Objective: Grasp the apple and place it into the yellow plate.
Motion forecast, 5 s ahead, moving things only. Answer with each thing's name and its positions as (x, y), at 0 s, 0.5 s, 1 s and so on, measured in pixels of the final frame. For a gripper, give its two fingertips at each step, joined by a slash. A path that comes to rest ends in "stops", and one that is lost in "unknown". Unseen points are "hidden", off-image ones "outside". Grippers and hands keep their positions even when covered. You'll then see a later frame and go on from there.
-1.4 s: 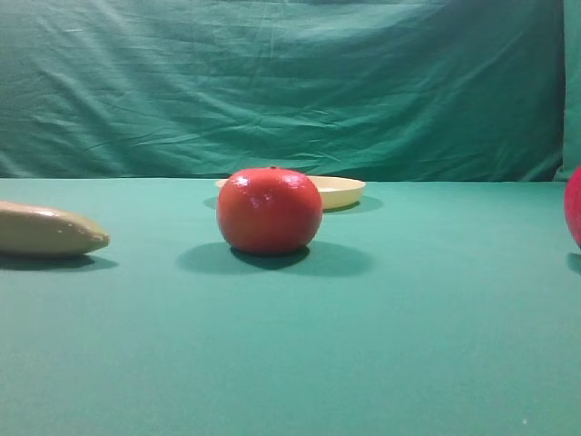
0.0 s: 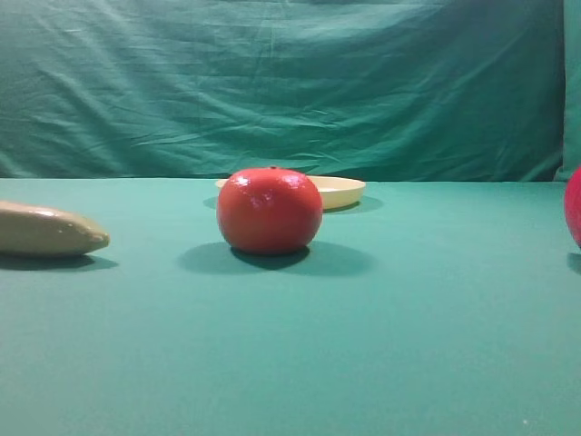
red apple: (579, 207) (579, 207) (579, 207) (579, 207) (579, 207) (579, 207) (579, 207) (579, 205) (519, 59) (388, 104) (318, 147)
black robot gripper: outside outside outside outside outside outside (579, 163)/(579, 156) (569, 210)/(579, 194) (478, 65)/(561, 38) (355, 109)/(419, 87) (288, 151)/(342, 134)

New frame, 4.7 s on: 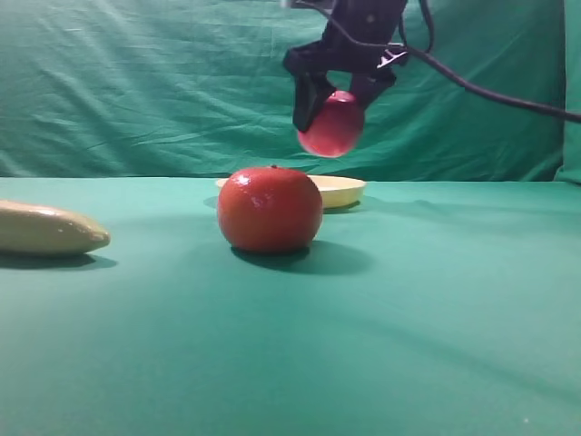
red apple: (330, 124) (308, 163) (297, 163) stops
black robot gripper: (301, 128)/(357, 109) (278, 168)/(332, 152) (267, 164)/(330, 149) (311, 32)/(336, 30) outside outside outside outside outside outside outside

